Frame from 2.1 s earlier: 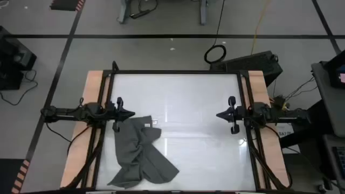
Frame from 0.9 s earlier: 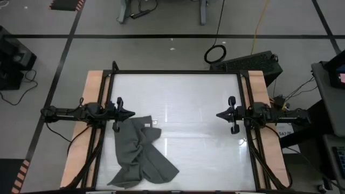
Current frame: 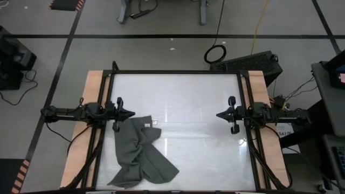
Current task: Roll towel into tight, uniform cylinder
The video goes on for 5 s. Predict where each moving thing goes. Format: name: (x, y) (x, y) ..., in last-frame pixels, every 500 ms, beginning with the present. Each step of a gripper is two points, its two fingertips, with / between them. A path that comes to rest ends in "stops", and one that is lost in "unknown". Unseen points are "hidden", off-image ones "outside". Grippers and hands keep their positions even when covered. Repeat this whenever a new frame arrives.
robot's left gripper: (135, 115)/(135, 115) (135, 115)/(135, 115) (135, 115)/(135, 115) (134, 109)/(134, 109) (126, 91)/(126, 91) (128, 75)/(128, 75) (150, 80)/(150, 80) (156, 84)/(156, 85) (156, 86)/(156, 86) (156, 86)/(156, 86) (155, 94)/(155, 94)
robot's right gripper: (216, 115)/(216, 115) (216, 115)/(216, 115) (216, 115)/(216, 115) (216, 115)/(216, 115) (216, 115)/(216, 115) (216, 115)/(216, 115) (216, 115)/(216, 115) (218, 120)/(218, 120) (224, 104)/(224, 104) (234, 89)/(234, 89) (210, 83)/(210, 83)

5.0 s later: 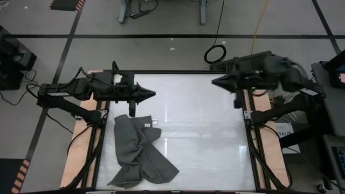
dark gray towel: (141, 153) (141, 153) (141, 153) (141, 153) (141, 153) (141, 152) (143, 151) (145, 150) (154, 133) (167, 110) (165, 119)
robot's left gripper: (155, 94)/(155, 94) (135, 105)/(135, 105) (127, 107)/(129, 109) (131, 112)/(134, 114) (138, 115)/(143, 121) (143, 118)/(149, 124) (147, 119)/(152, 124) (155, 120)/(155, 120) (162, 102)/(162, 102) (157, 84)/(157, 84) (155, 79)/(155, 79)
robot's right gripper: (210, 83)/(210, 83) (198, 93)/(198, 93) (192, 95)/(192, 95) (189, 92)/(189, 92) (191, 95)/(191, 95) (192, 96)/(192, 96) (192, 96)/(192, 96) (192, 96)/(192, 96) (190, 93)/(190, 93) (171, 97)/(172, 96) (168, 84)/(171, 79)

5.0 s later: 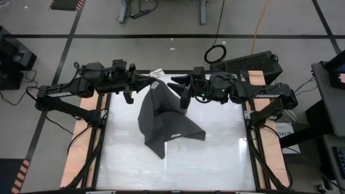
dark gray towel: (165, 119) (165, 119) (165, 120) (166, 121) (171, 123) (174, 122) (175, 120) (173, 121) (171, 125) (170, 130) (170, 131)
robot's left gripper: (155, 79)/(155, 79) (156, 84)/(156, 85) (157, 85)/(157, 86) (155, 88)/(155, 89) (148, 77)/(150, 85) (158, 93)/(159, 103) (162, 89)/(164, 100) (164, 88)/(165, 89) (147, 101)/(147, 101) (145, 129)/(145, 129) (144, 139)/(144, 139)
robot's right gripper: (168, 84)/(171, 79) (166, 89)/(168, 81) (163, 91)/(164, 86) (164, 88)/(164, 88) (174, 93)/(174, 93) (174, 89)/(174, 89) (175, 86)/(175, 86) (176, 87)/(176, 87) (195, 105)/(197, 99) (188, 119)/(192, 117) (188, 112)/(192, 109)

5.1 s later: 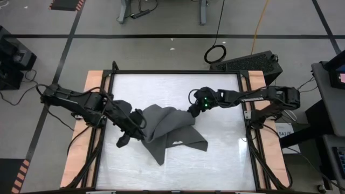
dark gray towel: (170, 131) (170, 131) (170, 131) (171, 133) (174, 138) stops
robot's left gripper: (145, 139)/(145, 139) (150, 140)/(149, 141) (151, 138)/(151, 139) (146, 134)/(146, 134) (146, 132)/(146, 132) (147, 133)/(147, 134) (148, 134)/(148, 134) (149, 132)/(149, 132) stops
robot's right gripper: (187, 111)/(190, 109) (186, 114)/(189, 112) (185, 116)/(185, 116) (193, 129)/(193, 128) (205, 142)/(205, 138) (201, 133)/(203, 129) (198, 135)/(199, 132) (196, 134)/(197, 134) (199, 144)/(199, 144) (201, 133)/(205, 132) (196, 134)/(198, 133)

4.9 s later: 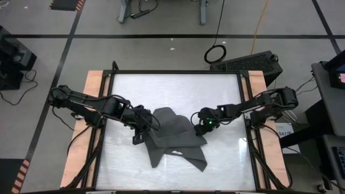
robot's right gripper: (196, 135)/(199, 133) (197, 132)/(197, 132) (200, 136)/(200, 136) (200, 143)/(200, 139) (201, 144)/(201, 140) (196, 143)/(196, 138) (198, 149)/(197, 145) (207, 157)/(206, 153) (206, 155)/(206, 153) stops

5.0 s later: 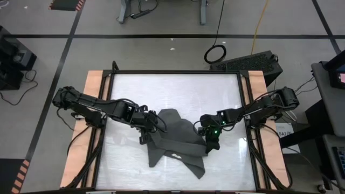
dark gray towel: (176, 142) (176, 142) (177, 141) (175, 127) (172, 116) (168, 118) (158, 120) (159, 113) (157, 118) (168, 120) (184, 117)
robot's left gripper: (153, 128)/(153, 128) (153, 128)/(153, 128) (154, 128)/(154, 129) (152, 98)/(152, 99) (133, 62)/(133, 62) (111, 96)/(111, 97) (94, 74)/(94, 74) (106, 61)/(106, 62) (90, 90)/(90, 90) (96, 72)/(96, 72) (131, 52)/(131, 52)
robot's right gripper: (206, 153)/(206, 153) (205, 151)/(205, 151) (206, 144)/(206, 144) (210, 104)/(210, 104) (219, 63)/(219, 63) (225, 92)/(225, 92) (215, 77)/(215, 77) (195, 78)/(195, 78) (219, 106)/(219, 106) (237, 86)/(237, 86) (224, 73)/(224, 73)

